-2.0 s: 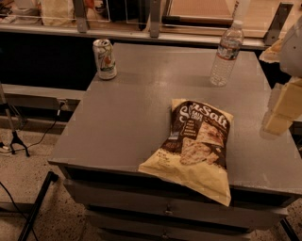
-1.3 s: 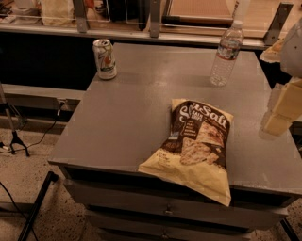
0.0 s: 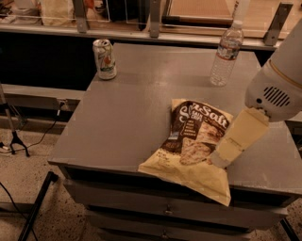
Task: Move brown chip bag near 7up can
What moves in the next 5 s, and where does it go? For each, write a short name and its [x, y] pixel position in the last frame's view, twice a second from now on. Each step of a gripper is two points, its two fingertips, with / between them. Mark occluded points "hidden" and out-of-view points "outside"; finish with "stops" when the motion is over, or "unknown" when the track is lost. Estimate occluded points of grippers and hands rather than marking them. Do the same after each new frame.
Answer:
brown chip bag: [194, 147] [194, 147] [193, 147] [190, 147] [183, 145] [183, 141] [183, 141] [185, 137] [182, 120] [175, 101] [165, 88]
robot gripper with yellow fingers: [215, 162]/[248, 93] [195, 177]/[233, 112] [187, 185]/[226, 123] [184, 190]/[222, 130] [189, 180]/[207, 150] [191, 173]/[200, 160] [191, 172]/[199, 162] [196, 162]/[202, 153] [193, 132]/[197, 123] [184, 105]/[187, 95] [174, 85]/[177, 75]

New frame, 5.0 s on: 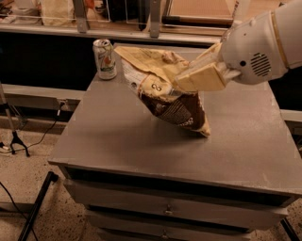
brown chip bag: [165, 88] [150, 76] [143, 72] [138, 66] [135, 58] [133, 49] [133, 39] [132, 35] [134, 38] [134, 39] [133, 41]
robot gripper with yellow fingers: [174, 85]/[177, 75] [160, 69]/[163, 60] [152, 63]/[155, 54] [146, 56]/[150, 47] [143, 49]/[147, 40] [141, 41]/[145, 32] [143, 32]/[146, 23] [145, 29]/[147, 20] [144, 32]/[147, 23] [142, 33]/[146, 24] [140, 36]/[144, 27]

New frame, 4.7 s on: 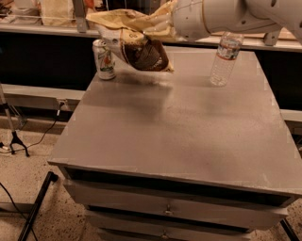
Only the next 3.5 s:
brown chip bag: [134, 40] [132, 42] [131, 43] [129, 46] [126, 65] [125, 81] stops
robot gripper with yellow fingers: [142, 34]/[146, 25] [140, 36]/[143, 27] [138, 37]/[142, 28] [136, 39]/[140, 29] [138, 55]/[145, 14] [144, 72]/[151, 1] [151, 80]/[151, 3] [162, 83]/[159, 10]

